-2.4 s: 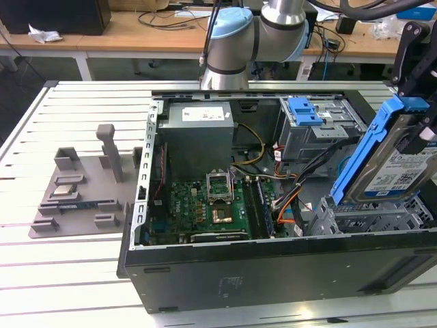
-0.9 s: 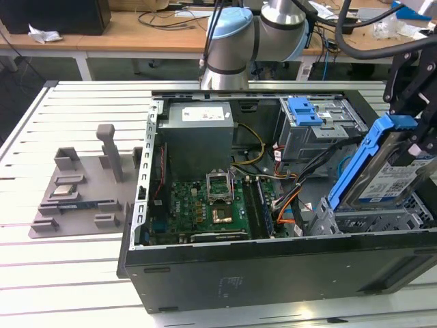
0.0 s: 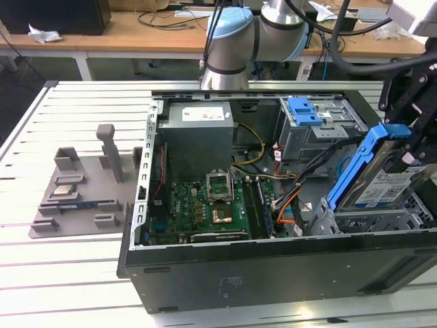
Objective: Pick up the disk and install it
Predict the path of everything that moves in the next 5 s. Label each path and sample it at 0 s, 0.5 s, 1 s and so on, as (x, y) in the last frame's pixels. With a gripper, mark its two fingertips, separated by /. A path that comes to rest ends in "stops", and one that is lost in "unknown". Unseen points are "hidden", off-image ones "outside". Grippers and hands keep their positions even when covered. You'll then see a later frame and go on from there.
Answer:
hard disk in blue caddy: (386, 167) (385, 170) (384, 172) (383, 173) (382, 174) (382, 175) (373, 190) (354, 218) stops
gripper: (382, 151)/(393, 168) (379, 155)/(391, 171) (378, 157)/(389, 174) (377, 159)/(387, 176) (376, 161)/(386, 177) (375, 161)/(386, 177) (374, 159)/(388, 179) (376, 163)/(385, 176) (380, 169)/(381, 169) (381, 169)/(381, 169) (388, 168)/(388, 168)

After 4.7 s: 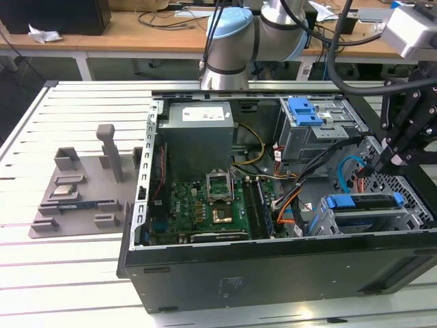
gripper: (383, 169)/(383, 169) (390, 167)/(390, 167) (401, 165)/(402, 165) (407, 164)/(408, 164) (405, 163)/(405, 163) (395, 161)/(395, 161) (385, 159)/(386, 159) (383, 159)/(383, 159) (379, 153)/(387, 165) (376, 154)/(385, 167) (375, 159)/(384, 172)

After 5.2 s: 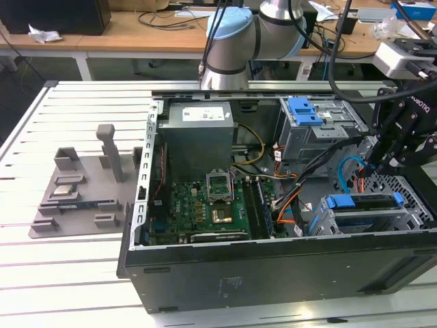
red and orange power cable: (360, 181) (359, 181) (358, 180) (358, 180) (358, 181) (361, 183) (367, 184) stops
gripper: (375, 159)/(384, 172) (376, 161)/(383, 170) (378, 164)/(381, 167) (378, 165)/(381, 168) (379, 171)/(381, 175) (380, 178)/(383, 182) (383, 185)/(385, 189) (383, 187)/(386, 191) (380, 186)/(382, 190) (382, 188)/(384, 192) (382, 190)/(385, 193)

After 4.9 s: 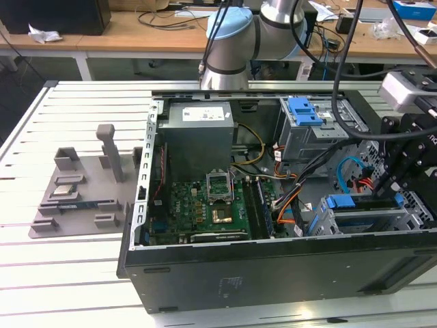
gripper: (383, 189)/(385, 193) (382, 190)/(385, 194) (382, 192)/(384, 195) (381, 191)/(384, 196) (384, 183)/(390, 191) (394, 177)/(394, 177) (399, 171)/(399, 171) (399, 170)/(399, 170) (399, 170)/(399, 170) (396, 167)/(402, 174) (376, 160)/(383, 171)

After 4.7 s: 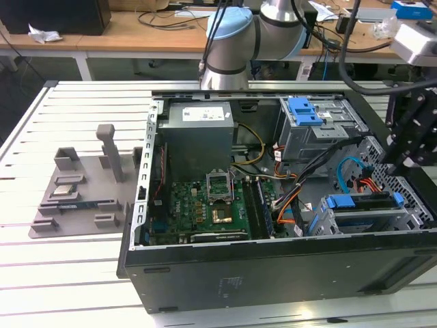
blue SATA data cable: (350, 170) (350, 170) (350, 171) (350, 171) (351, 173) (352, 175) (353, 178) stops
gripper: (390, 162)/(398, 173) (370, 162)/(378, 172) (362, 167)/(369, 177) (364, 170)/(367, 174) (366, 173)/(368, 177) (367, 182)/(369, 185) (368, 185)/(370, 189) (369, 188)/(371, 191) (367, 190)/(370, 193) stops

